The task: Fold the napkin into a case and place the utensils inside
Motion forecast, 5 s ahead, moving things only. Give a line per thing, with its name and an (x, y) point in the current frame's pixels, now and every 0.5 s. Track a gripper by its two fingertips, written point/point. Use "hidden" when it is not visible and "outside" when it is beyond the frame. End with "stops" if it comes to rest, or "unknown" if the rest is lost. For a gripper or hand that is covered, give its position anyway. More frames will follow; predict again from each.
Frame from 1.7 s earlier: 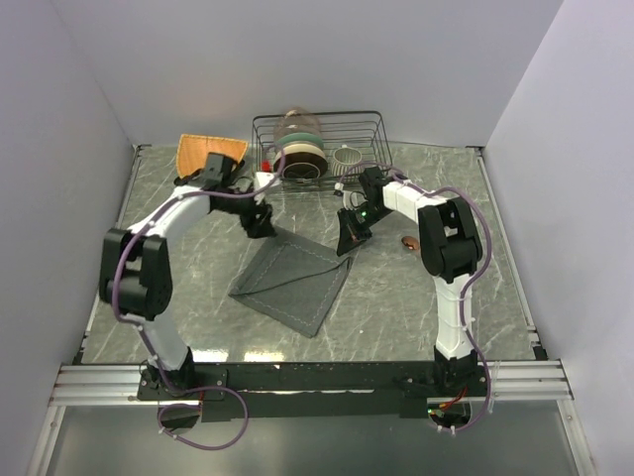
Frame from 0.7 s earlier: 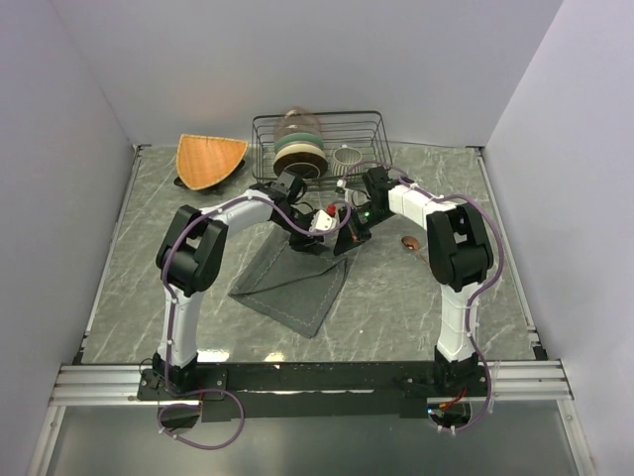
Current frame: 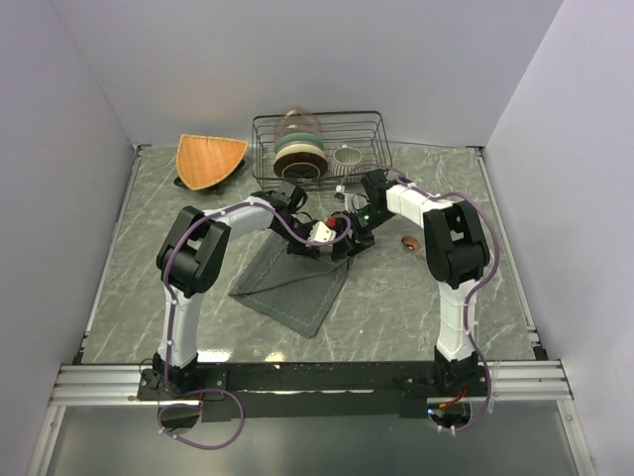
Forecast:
robot's left gripper: (319, 255)/(318, 258) (318, 255)/(317, 258) (318, 255)/(317, 258) (302, 218)/(300, 235) (268, 203)/(274, 215) (272, 222)/(279, 226) (276, 234)/(280, 237) (281, 233)/(285, 235) (281, 238)/(283, 244) (283, 233)/(284, 241) (286, 240)/(286, 241)

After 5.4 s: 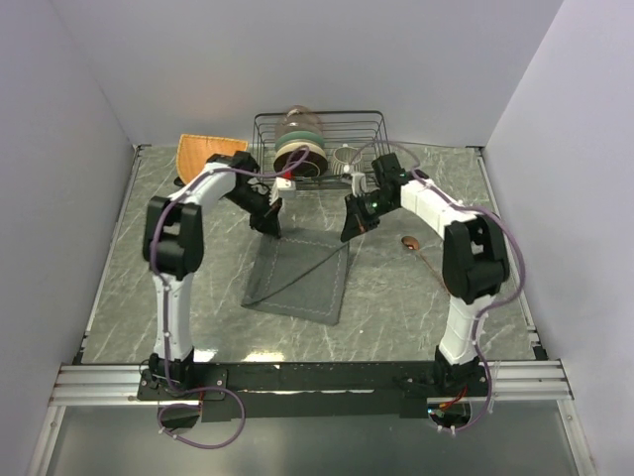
dark gray cloth napkin: (299, 274) (304, 212) (299, 243) (294, 276) stops
robot's left gripper: (281, 237)/(281, 237) (274, 182)/(274, 182) (271, 269)/(271, 269) (266, 304)/(261, 319) (242, 256)/(245, 270) (250, 267)/(254, 270) (225, 251)/(235, 248) (223, 265)/(232, 252) (222, 267)/(229, 251) (221, 270)/(227, 251) (224, 275)/(228, 250)
robot's right gripper: (342, 240)/(342, 240) (343, 183)/(343, 183) (338, 275)/(338, 275) (331, 303)/(331, 302) (324, 299)/(326, 285) (328, 314)/(330, 307) (310, 294)/(314, 281) (260, 318)/(261, 305) (248, 321)/(249, 307) (251, 317)/(252, 315) (254, 299)/(254, 299)

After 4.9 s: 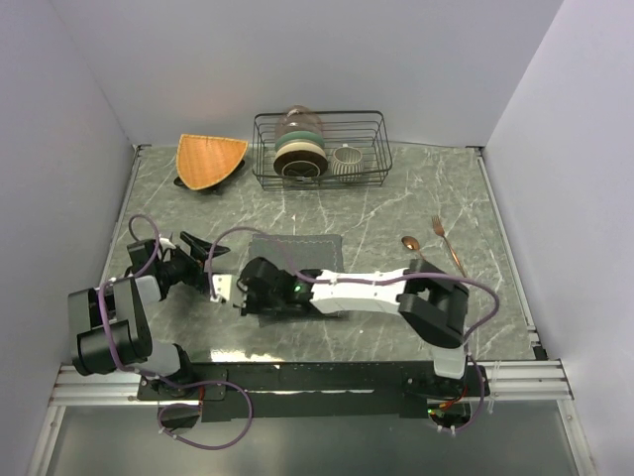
robot's left gripper: (223, 274)/(228, 249) (230, 274)/(233, 249) (245, 279)/(249, 254) (254, 273)/(258, 249) (252, 269)/(259, 245) (252, 267)/(259, 243) (252, 274)/(259, 250) (261, 276)/(270, 253) (260, 269)/(274, 246) (260, 269)/(275, 246) (247, 271)/(263, 248)
robot's right gripper: (253, 303)/(253, 303) (260, 295)/(260, 295) (262, 281)/(262, 281) (263, 286)/(263, 286) (266, 295)/(266, 295) (263, 311)/(263, 311) (266, 300)/(266, 300) (264, 294)/(264, 294) (264, 296)/(264, 296) (262, 302)/(262, 302) (265, 312)/(265, 312)

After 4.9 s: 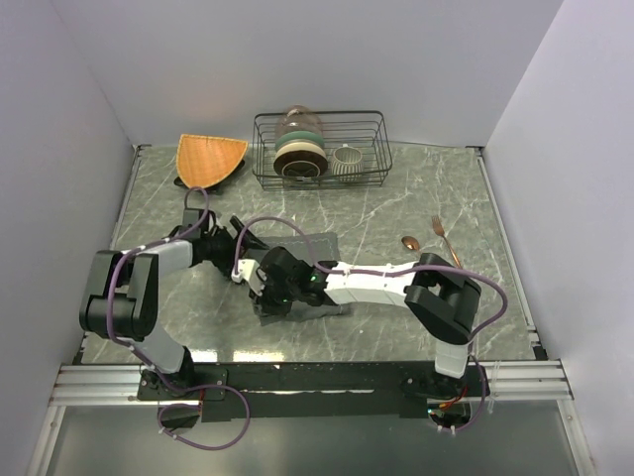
dark gray cloth napkin: (298, 279) (288, 276) (285, 275) (287, 275) stops
robot's left gripper: (250, 270)/(267, 248) (209, 270)/(225, 246) (233, 239)/(244, 246) (264, 302)/(265, 309) (251, 316)/(251, 321) (259, 292)/(259, 304) (250, 320)/(249, 331) (228, 227)/(245, 245) (225, 250)/(239, 243) (236, 250)/(243, 244) (245, 242)/(245, 242)
robot's right gripper: (265, 311)/(265, 311) (251, 320)/(257, 299) (322, 273)/(333, 265) (326, 279)/(330, 278) (324, 298)/(325, 298) (314, 287)/(316, 286) (318, 316)/(320, 315) (311, 290)/(319, 286) (316, 282)/(325, 276) (320, 281)/(329, 275) (322, 279)/(331, 273)

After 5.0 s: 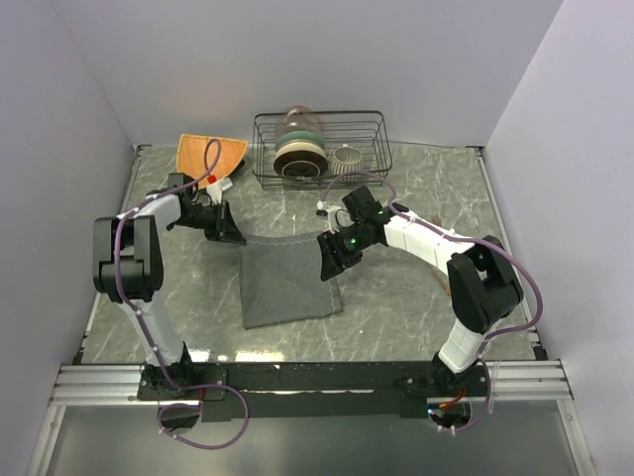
dark gray cloth napkin: (288, 279) (288, 281) (290, 284) (293, 292) (292, 298) (291, 301) (289, 303) stops
robot's left gripper: (245, 242)/(246, 242) (249, 257)/(249, 257) (251, 266)/(251, 266) (253, 294)/(253, 294) (250, 309)/(250, 309) (249, 311)/(249, 311) (247, 317)/(247, 318) stops
robot's right gripper: (322, 278)/(331, 273) (323, 274)/(332, 269) (326, 270)/(336, 265) (328, 263)/(338, 258) (307, 250)/(316, 243) (265, 250)/(276, 241) (278, 258)/(292, 248) (291, 246)/(304, 241) (291, 253)/(302, 249) (292, 255)/(301, 252) (298, 255)/(298, 255)

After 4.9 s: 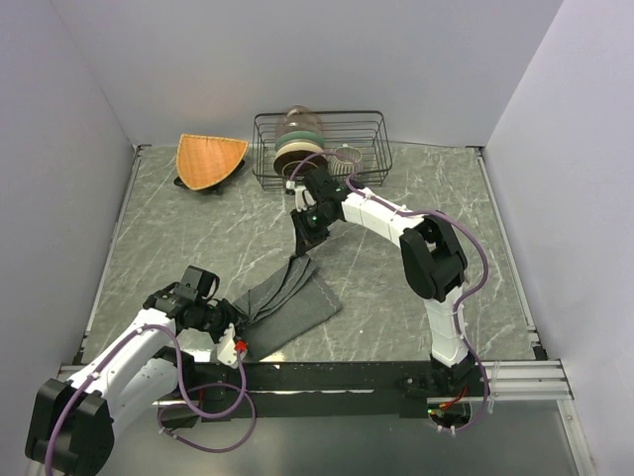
robot's left gripper: (247, 320)/(246, 321) (246, 322)/(246, 322) (246, 326)/(246, 326) (247, 336)/(246, 338) (241, 354)/(239, 357) (251, 310)/(246, 319) (233, 268)/(239, 281) (254, 284)/(260, 289) (267, 289)/(270, 292) (274, 277)/(277, 281) (281, 274)/(281, 274)
robot's right gripper: (298, 254)/(298, 254) (305, 256)/(305, 256) (311, 264)/(311, 264) (318, 275)/(318, 275) (314, 262)/(317, 261) (288, 267)/(297, 259) (305, 290)/(315, 281) (313, 277)/(325, 273) (332, 253)/(345, 252) (352, 239)/(365, 240) (353, 238)/(367, 239)

